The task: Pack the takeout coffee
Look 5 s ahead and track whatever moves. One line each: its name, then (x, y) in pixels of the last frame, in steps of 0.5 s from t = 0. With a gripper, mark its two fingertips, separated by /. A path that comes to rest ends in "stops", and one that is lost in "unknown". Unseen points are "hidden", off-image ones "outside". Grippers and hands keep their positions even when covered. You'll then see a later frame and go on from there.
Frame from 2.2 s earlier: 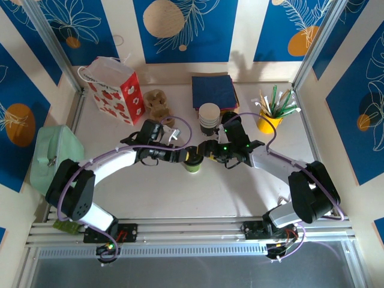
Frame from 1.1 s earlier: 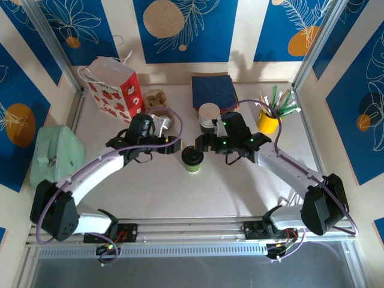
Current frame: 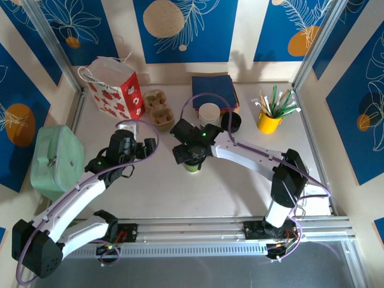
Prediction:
green coffee cup with black lid: (192, 159) (192, 159) (192, 159) (192, 159) (192, 159) (193, 159) (200, 157) (221, 150) (253, 141) (267, 137) (268, 137)
robot's right gripper: (182, 155)/(201, 148) (184, 155)/(202, 148) (186, 154)/(202, 148) (185, 154)/(201, 148) (186, 154)/(202, 148) (187, 157)/(204, 151) (188, 156)/(203, 151) (216, 146)/(232, 143) (248, 134)/(264, 136) (263, 131)/(279, 135) (263, 128)/(281, 134)

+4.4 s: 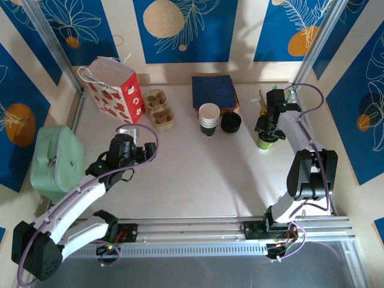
robot's left gripper: (133, 147)/(152, 145) (133, 147)/(152, 145) (132, 145)/(151, 144) (135, 140)/(154, 138) (141, 132)/(158, 127) (145, 124)/(156, 121) (146, 124)/(153, 121) (150, 123)/(156, 120) (152, 121)/(157, 119) (154, 120)/(158, 118) (154, 117)/(155, 117)
robot's right gripper: (262, 131)/(278, 135) (263, 128)/(280, 134) (266, 124)/(284, 130) (245, 113)/(262, 117) (208, 136)/(223, 134) (191, 148)/(206, 142) (190, 148)/(205, 141) stops

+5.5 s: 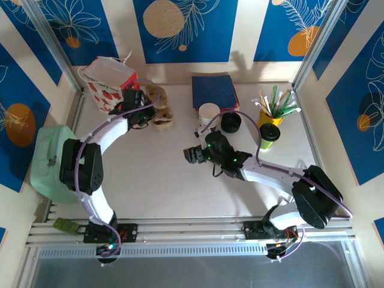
brown pulp cup carrier: (158, 102) (158, 92) (160, 98) (172, 121) (182, 138) (186, 142) (186, 142) (186, 142) (186, 143) (187, 143) (189, 148)
robot's left gripper: (153, 113)/(153, 113) (150, 104)/(151, 104) (145, 112)/(145, 112) (153, 135)/(153, 135) (165, 145)/(165, 145) (168, 146)/(168, 146) (168, 146)/(168, 146) (168, 146)/(169, 146) (169, 146)/(169, 146) (169, 146)/(169, 146) (155, 134)/(163, 134)
robot's right gripper: (188, 150)/(202, 143) (187, 150)/(202, 142) (187, 148)/(200, 138) (184, 136)/(197, 123) (187, 142)/(201, 128) (186, 146)/(199, 133) (185, 148)/(196, 137) (184, 147)/(195, 137) (184, 147)/(193, 139) (187, 147)/(193, 141) (189, 150)/(195, 144)

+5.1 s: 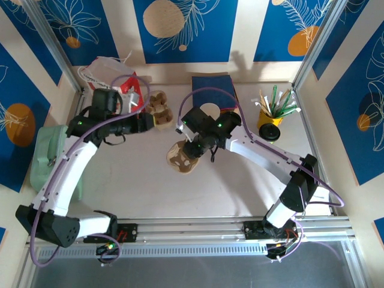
brown pulp cup carrier: (190, 149) (192, 157) (193, 161) (194, 161) (195, 162) (195, 162) (196, 162) (197, 161) (200, 156) (205, 154) (213, 157)
red floral paper bag: (115, 91) (115, 91) (115, 91) (115, 91) (116, 92) (117, 98) (121, 115) (125, 132) (132, 141) (148, 145) (161, 144)
robot's left gripper: (143, 124)/(153, 122) (111, 100)/(120, 95) (101, 85)/(105, 82) (101, 84)/(108, 78) (105, 87)/(109, 84) (105, 89)/(107, 87) (102, 100)/(103, 99) (106, 122)/(106, 122) (113, 134)/(113, 134) (130, 140)/(131, 140) (142, 136)/(142, 136)
robot's right gripper: (190, 152)/(196, 146) (192, 160)/(198, 154) (193, 164)/(198, 158) (194, 166)/(200, 160) (195, 165)/(201, 159) (195, 165)/(201, 160) (195, 166)/(201, 160) (196, 165)/(202, 159) (200, 160)/(206, 154) (204, 157)/(210, 151) (213, 160)/(218, 154)

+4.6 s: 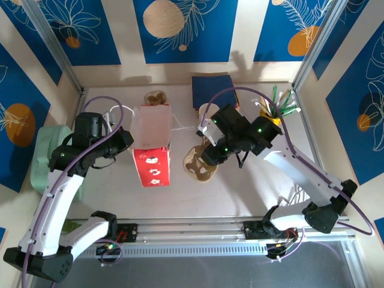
brown pulp cup carrier: (206, 154) (215, 158) (220, 163) (217, 153) (210, 135) (203, 121) (195, 125) (190, 135) (188, 143) (186, 149) (185, 153)
red floral paper bag: (151, 145) (164, 143) (177, 146) (184, 147) (187, 148) (187, 148) (187, 148) (187, 148) (186, 151) (185, 156) (185, 159)
robot's left gripper: (132, 138)/(133, 138) (145, 137)/(145, 137) (158, 138)/(158, 138) (166, 141)/(166, 141) (166, 144)/(173, 141) (161, 141)/(168, 139) (141, 140)/(149, 139) (138, 142)/(146, 141) stops
robot's right gripper: (206, 158)/(211, 152) (214, 162)/(220, 155) (217, 165)/(221, 157) (215, 153)/(220, 145) (210, 135)/(215, 127) (204, 117)/(210, 109) (196, 122)/(200, 113) (193, 133)/(196, 124) (192, 143)/(195, 133) (191, 150)/(193, 141) (190, 157)/(192, 149)

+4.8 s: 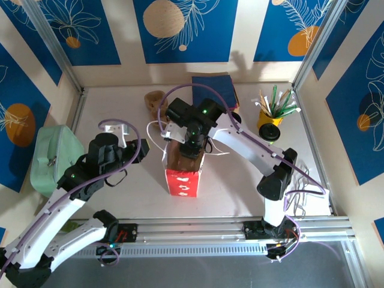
brown pulp cup carrier: (185, 152) (185, 154) (184, 157) (184, 158) (183, 159) (184, 162) (184, 164) (183, 165) stops
robot's left gripper: (138, 143)/(147, 141) (138, 144)/(147, 143) (143, 148)/(152, 149) (160, 154)/(166, 157) (162, 153)/(163, 154) (162, 152)/(162, 152) stops
robot's right gripper: (190, 153)/(192, 145) (189, 162)/(191, 154) (187, 164)/(189, 156) (187, 164)/(189, 156) (188, 164)/(190, 156) (189, 168)/(191, 160) stops

